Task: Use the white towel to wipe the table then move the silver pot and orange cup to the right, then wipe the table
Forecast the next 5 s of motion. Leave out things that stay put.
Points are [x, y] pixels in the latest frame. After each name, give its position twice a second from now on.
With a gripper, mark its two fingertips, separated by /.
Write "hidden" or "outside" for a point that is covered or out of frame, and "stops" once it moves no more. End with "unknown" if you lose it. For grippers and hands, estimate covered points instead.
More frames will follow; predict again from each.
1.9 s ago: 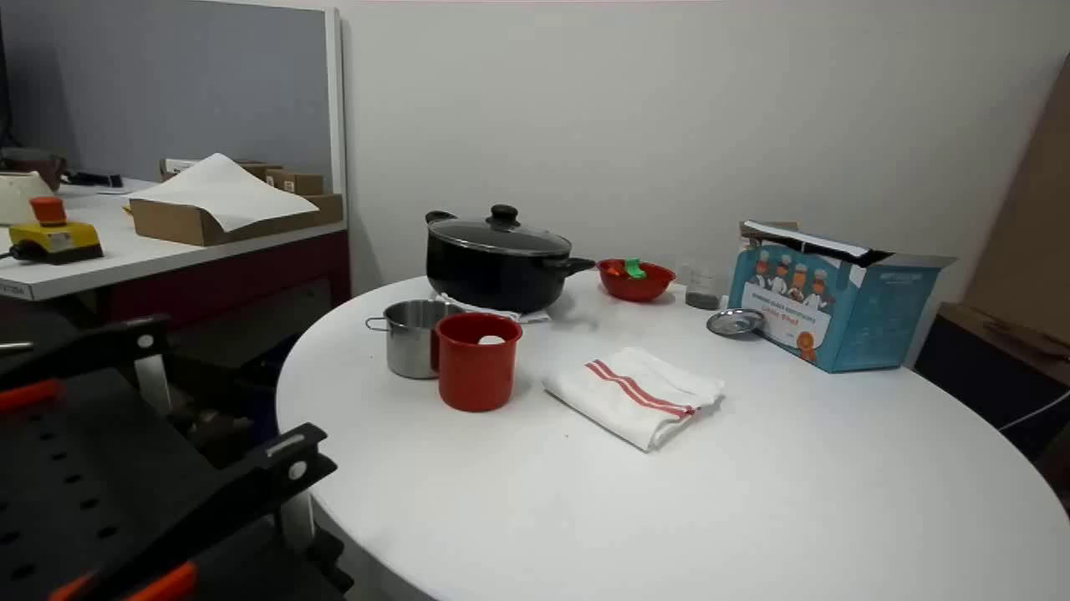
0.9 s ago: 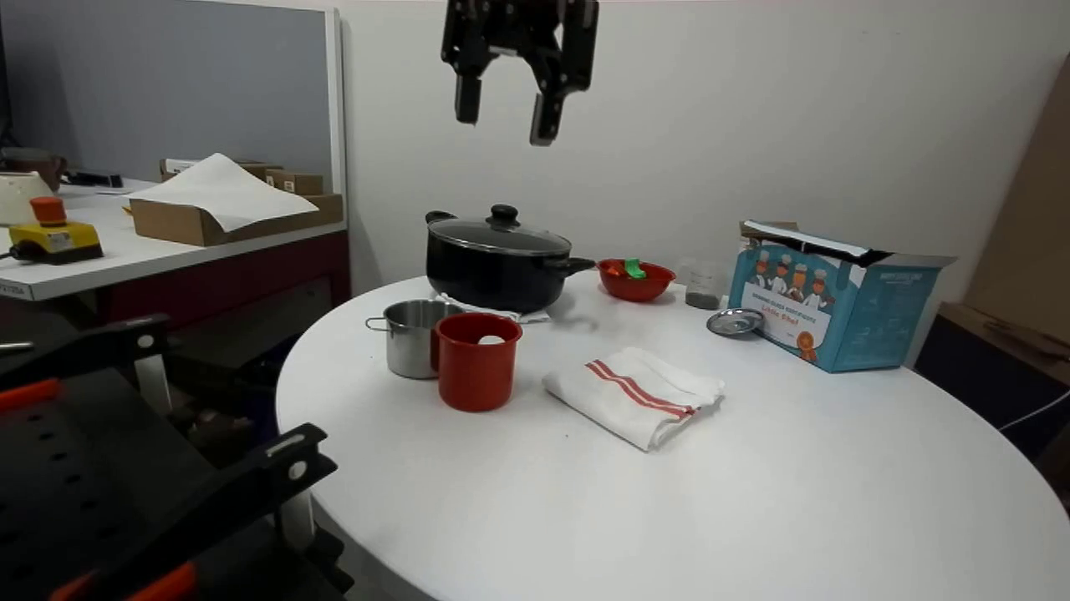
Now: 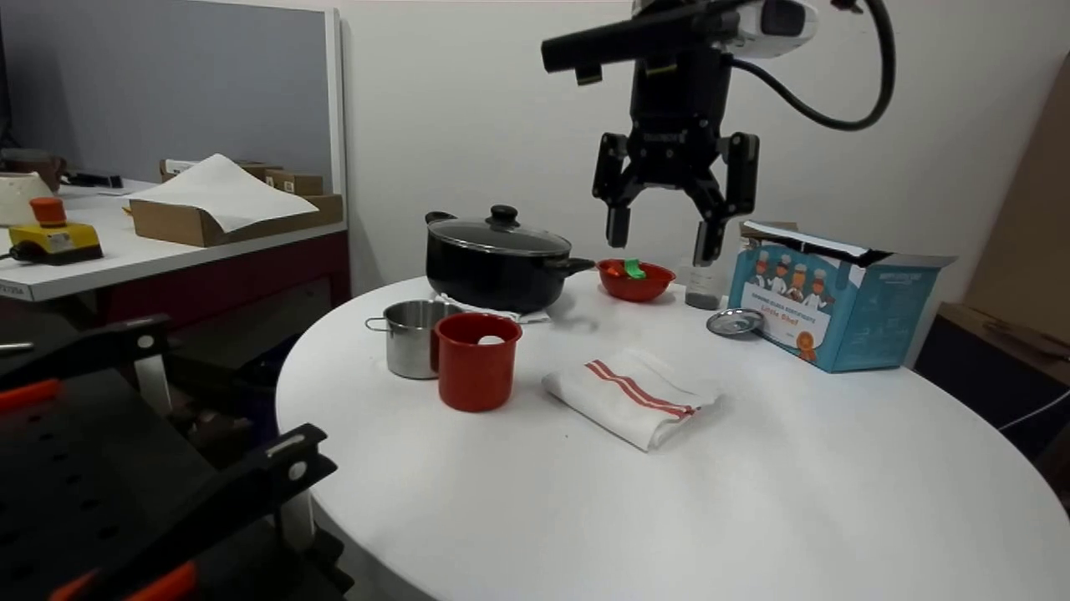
white towel with red stripes: [635, 396] [635, 396] [635, 396] [635, 396] [629, 392] [616, 385] [598, 376] [546, 355] [519, 343] [564, 364] [640, 407]
gripper: [700, 265]/[621, 249] [697, 327]/[625, 305] [674, 363]/[608, 339] [672, 399]/[607, 368] [654, 407]/[614, 386] [639, 393]/[632, 390] [596, 374]/[590, 371] [519, 342]/[514, 340] [506, 338]/[501, 336] [553, 358]/[548, 356] [630, 398]/[624, 395]

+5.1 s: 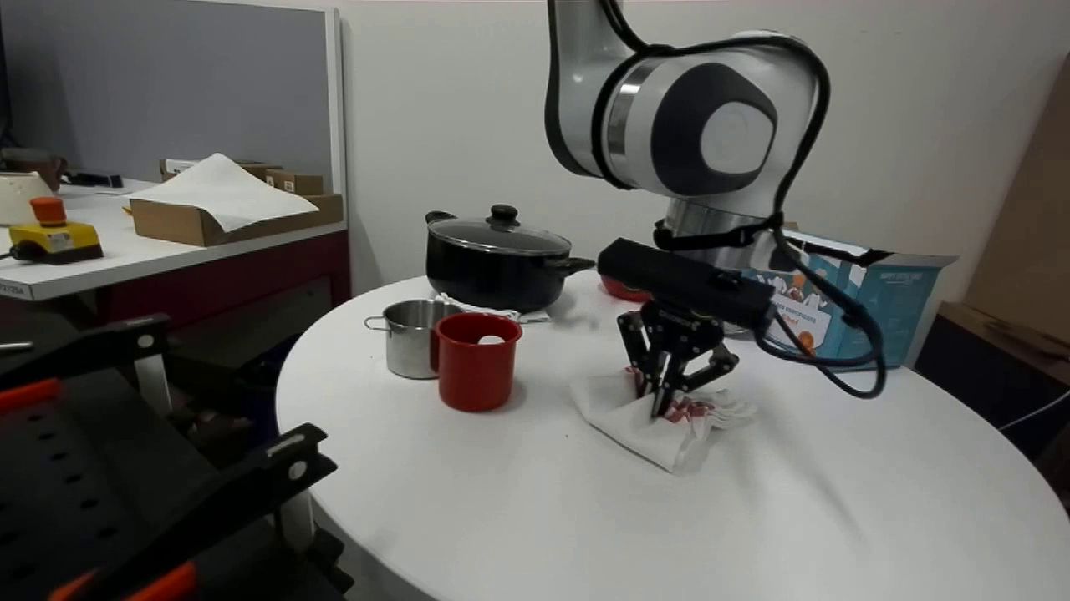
white towel with red stripes: [662, 419] [771, 508] [790, 524] [645, 447] [562, 407] [584, 428] [651, 491] [683, 520] [670, 493] stops
red-orange cup: [476, 361] [476, 361] [476, 361] [476, 361] [455, 352] stops
gripper: [653, 413]/[646, 410] [763, 498]/[754, 492] [785, 521]/[775, 514] [637, 439]/[630, 434] [553, 400]/[547, 396] [564, 408]/[558, 404] [650, 480]/[642, 474] [701, 532]/[645, 488] [659, 451]/[580, 393] [612, 322]/[538, 282] [514, 272]/[451, 238]

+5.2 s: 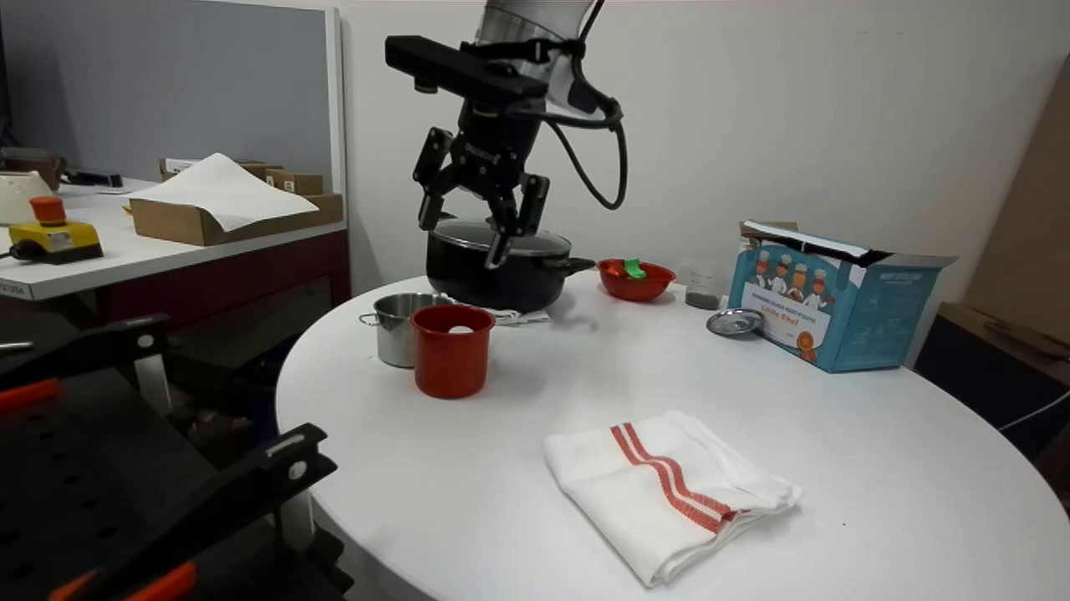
small silver pot: [410, 331] [410, 331] [410, 331] [410, 331] [410, 331] [410, 331] [410, 331] [410, 331] [403, 329] [397, 327] [415, 300]
red-orange cup: [451, 351] [451, 351] [451, 351] [451, 351] [451, 351] [451, 351] [451, 351] [451, 351] [455, 346] [458, 341] [476, 314]
gripper: [489, 266]/[429, 233] [455, 265]/[399, 233] [443, 273]/[388, 247] [448, 294]/[391, 270] [458, 315]/[399, 293] [458, 322]/[402, 301] [457, 317]/[403, 298] [459, 327]/[406, 309] [446, 343]/[415, 332] [432, 337]/[428, 335] [450, 311]/[446, 310]

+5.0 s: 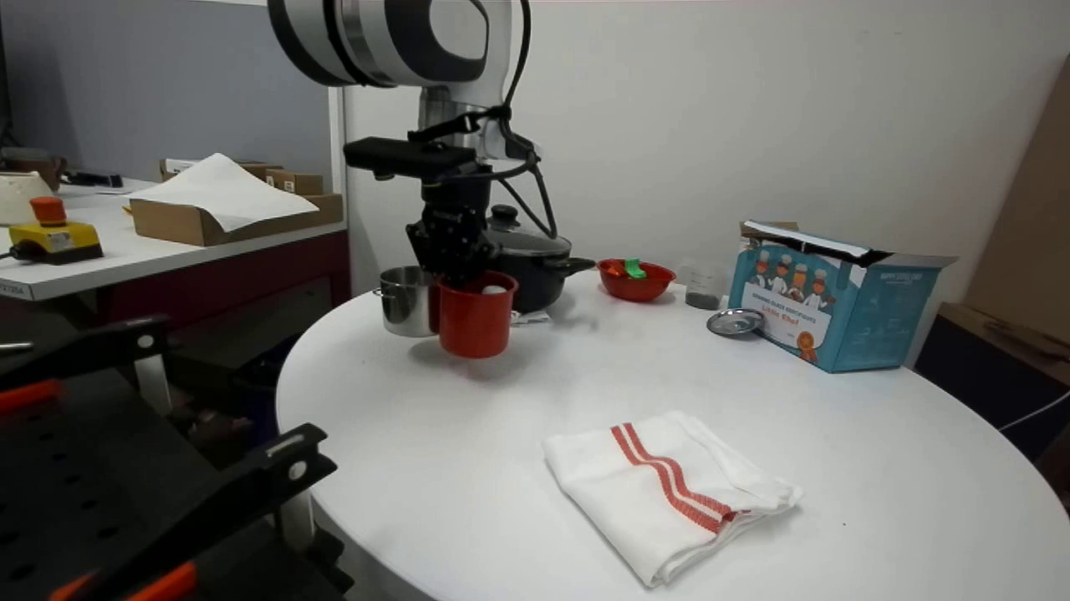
small silver pot: [415, 300] [498, 266] [619, 242] [705, 271] [740, 335] [744, 384] [746, 400] stops
red-orange cup: [476, 314] [566, 279] [704, 255] [803, 292] [840, 373] [842, 427] [846, 438] stops
gripper: [450, 311]/[446, 310] [535, 277]/[530, 275] [665, 252]/[659, 250] [769, 269]/[762, 267] [793, 367]/[785, 364] [788, 416]/[781, 413] [823, 417]/[782, 396] [848, 360]/[762, 322] [793, 283]/[705, 245] [698, 285]/[607, 241] [616, 305]/[536, 274]

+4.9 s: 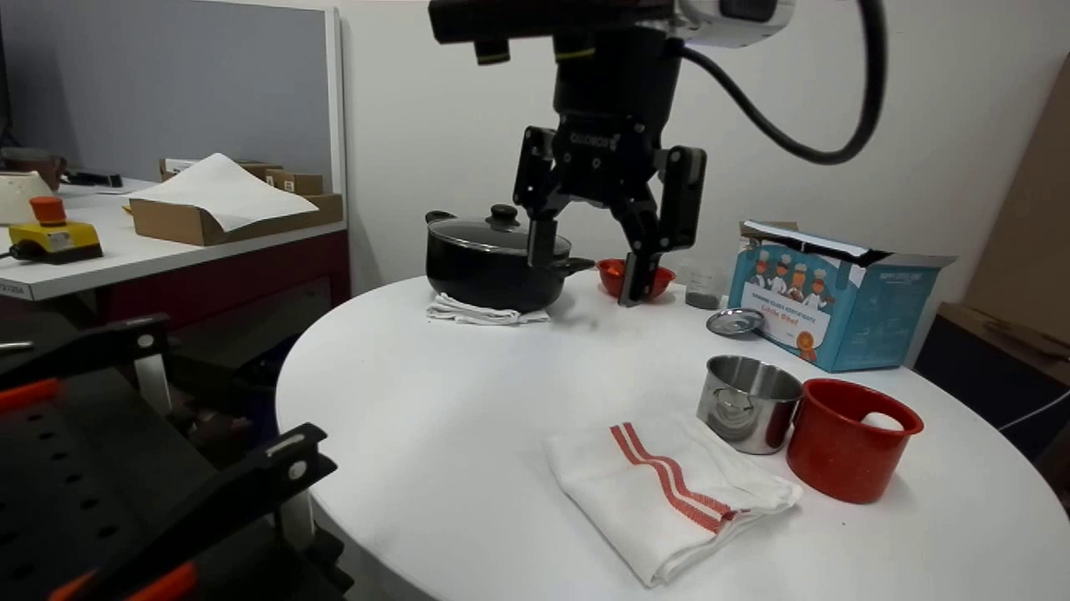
white towel with red stripes: [667, 492] [667, 492] [667, 492] [667, 492] [667, 492] [667, 492] [668, 493] [657, 482] [598, 441] [495, 393] [391, 345]
gripper: [628, 304]/[544, 270] [618, 322]/[542, 288] [666, 395]/[589, 343] [710, 452]/[628, 394] [685, 455]/[610, 403] [683, 500]/[607, 437] [661, 525]/[615, 485] [634, 495]/[628, 490] [574, 441]/[568, 438] [484, 383]/[480, 381] [379, 348]/[375, 346]

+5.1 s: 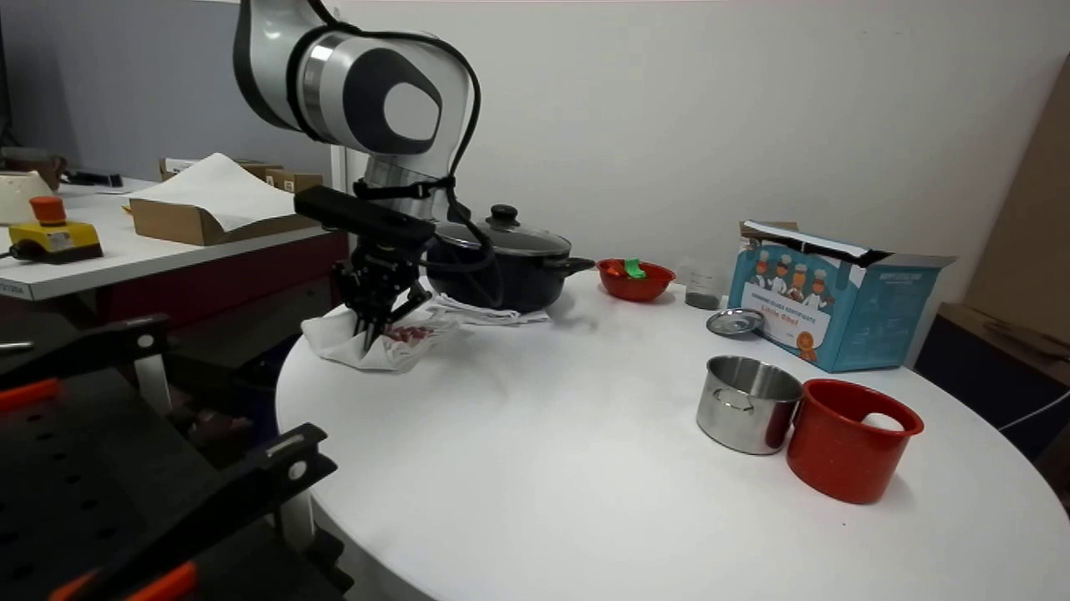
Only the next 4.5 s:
white towel with red stripes: [378, 339] [382, 341] [454, 372] [516, 406] [451, 391] [331, 353] [274, 364] [266, 370] [338, 355] [446, 329]
gripper: [371, 346]/[366, 345] [361, 346]/[356, 344] [446, 377]/[442, 375] [508, 418]/[503, 415] [481, 408]/[476, 405] [328, 362]/[323, 360] [268, 365]/[262, 363] [265, 375]/[260, 373] [263, 384]/[258, 381] [438, 310]/[433, 309]

